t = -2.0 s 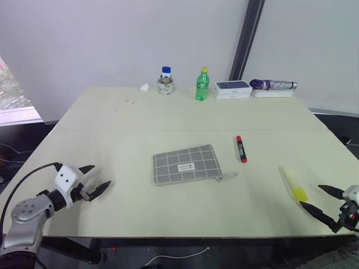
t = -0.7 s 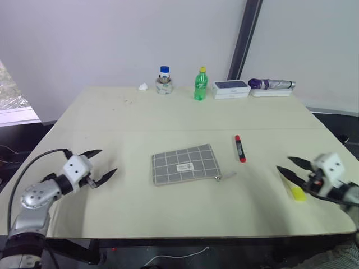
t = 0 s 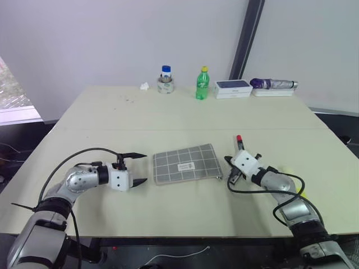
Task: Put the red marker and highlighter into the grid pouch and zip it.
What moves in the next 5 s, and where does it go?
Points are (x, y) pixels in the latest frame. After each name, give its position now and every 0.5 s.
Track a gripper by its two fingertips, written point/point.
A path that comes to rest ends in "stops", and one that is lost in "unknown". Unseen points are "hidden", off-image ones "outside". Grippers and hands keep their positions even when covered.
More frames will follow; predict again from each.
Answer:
gray grid pouch: (187, 165) (190, 164) (189, 164) (187, 163) (185, 161) (185, 161) (184, 161) (181, 160) (185, 159) stops
left gripper: (148, 156)/(148, 179) (167, 155)/(164, 178) (172, 164)/(168, 176) (173, 169)/(170, 174) (171, 168)/(168, 174) (171, 167)/(168, 174) (171, 166)/(168, 173) stops
right gripper: (224, 157)/(226, 156) (220, 160)/(222, 158) (219, 160)/(221, 158) (215, 157)/(225, 147) (215, 184)/(227, 164) (210, 178)/(219, 165) (214, 171)/(217, 168) (208, 169)/(212, 165) (210, 176)/(219, 164) (212, 176)/(217, 171) (200, 174)/(203, 171)

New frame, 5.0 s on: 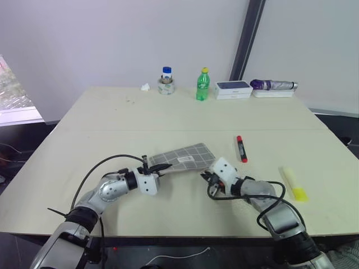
gray grid pouch: (184, 159) (191, 159) (199, 160) (196, 159) (184, 156) (181, 154) (182, 155) (186, 152) (187, 149) (188, 153) (197, 162)
red and black marker: (241, 149) (241, 149) (241, 149) (241, 149) (241, 149) (241, 149) (241, 149) (228, 138) (218, 161) (213, 164) (194, 165)
left gripper: (173, 164)/(170, 171) (179, 164)/(176, 171) (185, 164)/(182, 170) (183, 164)/(180, 170) (172, 162)/(170, 168) (170, 161)/(168, 167) (172, 162)/(170, 168) (174, 159)/(172, 164) (173, 153)/(173, 157) (175, 159)/(174, 164) (184, 166)/(181, 172)
right gripper: (200, 174)/(203, 171) (184, 177)/(187, 173) (168, 171)/(171, 167) (192, 186)/(198, 165) (221, 174)/(239, 159) (231, 160)/(248, 152) (236, 156)/(243, 155) (231, 150)/(237, 146) (228, 172)/(231, 166) (221, 172)/(225, 166) (199, 170)/(202, 165)

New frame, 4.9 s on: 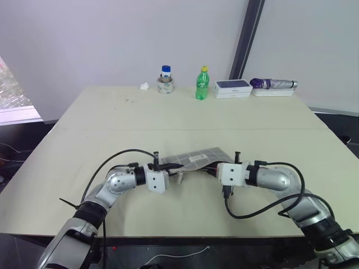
gray grid pouch: (197, 161) (197, 168) (195, 164) (196, 163) (198, 163) (200, 163) (203, 163) (207, 167) (211, 171) (211, 169) (216, 168)
yellow highlighter: hidden (294, 184) (294, 184) (294, 184) (293, 182) (276, 178) (238, 180) (226, 177) (210, 172) hidden hidden
left gripper: (184, 165)/(181, 171) (185, 170)/(182, 176) (181, 169)/(179, 174) (182, 169)/(179, 174) (183, 169)/(180, 175) (185, 168)/(182, 174) (188, 166)/(185, 172) (191, 168)/(188, 174) (195, 172)/(192, 177) (196, 173)/(193, 179) (203, 173)/(199, 178)
right gripper: (200, 169)/(203, 164) (196, 175)/(200, 168) (230, 178)/(247, 167) (266, 182)/(288, 175) (283, 189)/(297, 185) (277, 190)/(288, 186) (247, 193)/(255, 184) (238, 188)/(244, 177) (222, 189)/(230, 167) (228, 190)/(238, 168) (199, 194)/(213, 181)

